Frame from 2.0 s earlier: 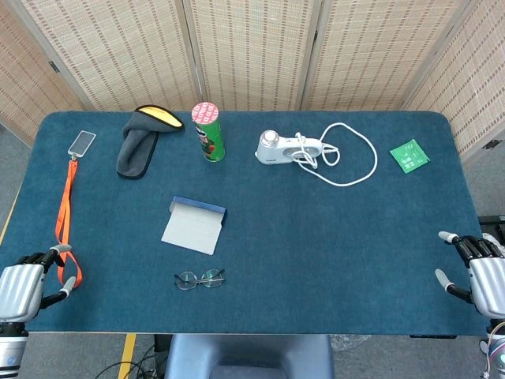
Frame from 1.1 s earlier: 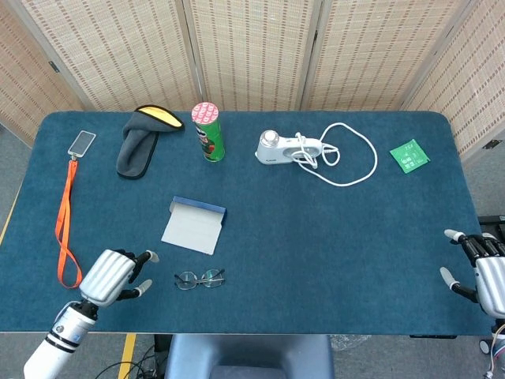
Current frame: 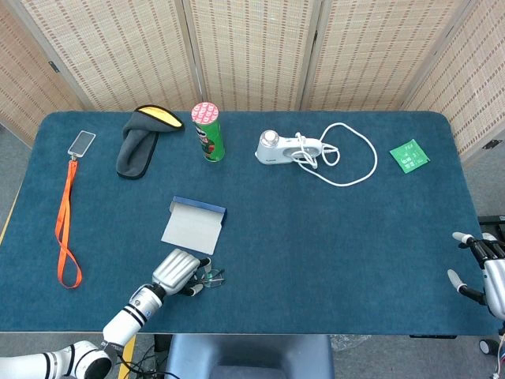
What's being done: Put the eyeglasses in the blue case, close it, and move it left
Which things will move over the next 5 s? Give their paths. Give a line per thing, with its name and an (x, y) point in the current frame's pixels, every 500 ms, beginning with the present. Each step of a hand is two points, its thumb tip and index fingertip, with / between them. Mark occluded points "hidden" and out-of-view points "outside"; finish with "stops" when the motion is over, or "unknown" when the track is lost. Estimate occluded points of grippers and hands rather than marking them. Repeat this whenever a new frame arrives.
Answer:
eyeglasses: (200, 279) (199, 280) (196, 278) (193, 255) (196, 238) (194, 231) (193, 228) (193, 227) (194, 220) (195, 215) (194, 215)
left robot hand: (202, 286)/(208, 271) (200, 286)/(204, 275) (196, 280)/(197, 274) (193, 257)/(193, 252) (193, 238)/(197, 230) (190, 233)/(196, 215) (187, 234)/(198, 195) (186, 231)/(199, 185) (189, 225)/(201, 179) (186, 221)/(197, 174) (180, 224)/(190, 176)
right robot hand: (450, 271)/(454, 235) (451, 271)/(455, 235) (452, 272)/(456, 236) (453, 272)/(457, 236) (457, 274)/(462, 238) (456, 274)/(462, 237) (458, 274)/(464, 239) (459, 275)/(465, 239) (461, 275)/(467, 239) (458, 273)/(464, 238) (457, 273)/(462, 237)

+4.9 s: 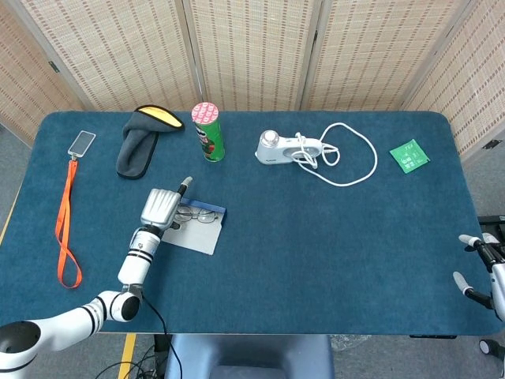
eyeglasses: (194, 215) (195, 214) (198, 213) (200, 213) (200, 213) (200, 213) (200, 213) (201, 208) (204, 199) (209, 190) (210, 188)
blue glasses case: (194, 225) (194, 225) (194, 225) (194, 225) (194, 225) (194, 225) (194, 225) (195, 219) (197, 210) (205, 198) (207, 192)
left robot hand: (179, 226)/(190, 178) (182, 217)/(191, 168) (184, 217)/(194, 168) (187, 235)/(201, 190) (188, 248)/(205, 208) (188, 249)/(205, 210) (190, 249)/(205, 209) (189, 243)/(201, 201) (190, 231)/(198, 189) (198, 217)/(203, 175) (203, 207)/(206, 177)
right robot hand: (455, 273)/(460, 237) (462, 275)/(468, 239) (464, 275)/(469, 239) (459, 274)/(464, 238) (456, 273)/(461, 237) (456, 273)/(461, 237) (458, 274)/(463, 238) (459, 274)/(465, 238) (461, 273)/(467, 238) (463, 273)/(470, 238) (465, 273)/(472, 238)

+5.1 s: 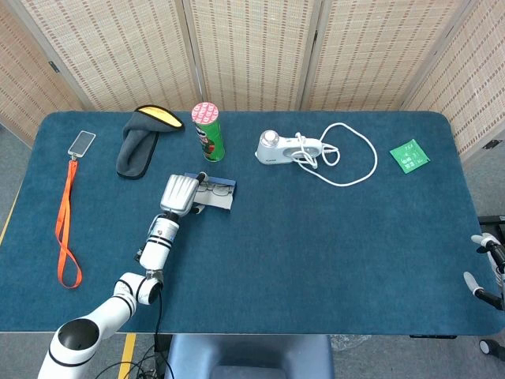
eyeglasses: (210, 188) (210, 188) (205, 194) (187, 216) (170, 226) (169, 217) (168, 204) (162, 192) hidden hidden hidden
blue glasses case: (208, 191) (207, 192) (202, 201) (183, 219) (169, 227) (169, 219) (168, 208) (161, 196) (159, 194) stops
left robot hand: (204, 205)/(207, 178) (206, 208)/(207, 194) (196, 219)/(194, 207) (172, 236)/(170, 220) (160, 241)/(161, 226) (168, 227)/(168, 215) (168, 214)/(168, 202) (161, 200)/(161, 188) (153, 192)/(156, 170) (144, 188)/(148, 159) (144, 194)/(147, 162)
right robot hand: (466, 273)/(472, 238) (463, 273)/(469, 238) (460, 273)/(466, 238) (455, 274)/(460, 238) (452, 274)/(457, 239) (456, 276)/(461, 240) (460, 277)/(465, 241) stops

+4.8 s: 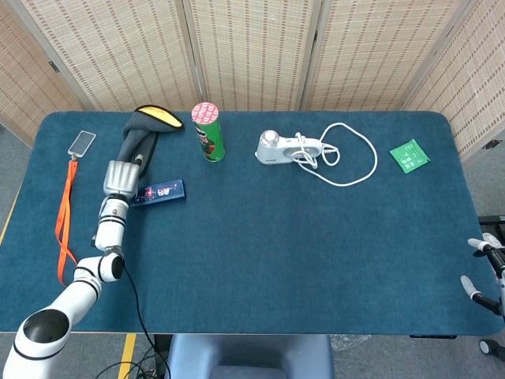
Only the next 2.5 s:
blue glasses case: (159, 193) (159, 193) (159, 193) (161, 199) (165, 205) (166, 208)
left robot hand: (137, 189)/(140, 158) (154, 201)/(158, 168) (159, 207)/(163, 174) (162, 211)/(165, 181) (165, 218)/(170, 182) (166, 222)/(173, 181)

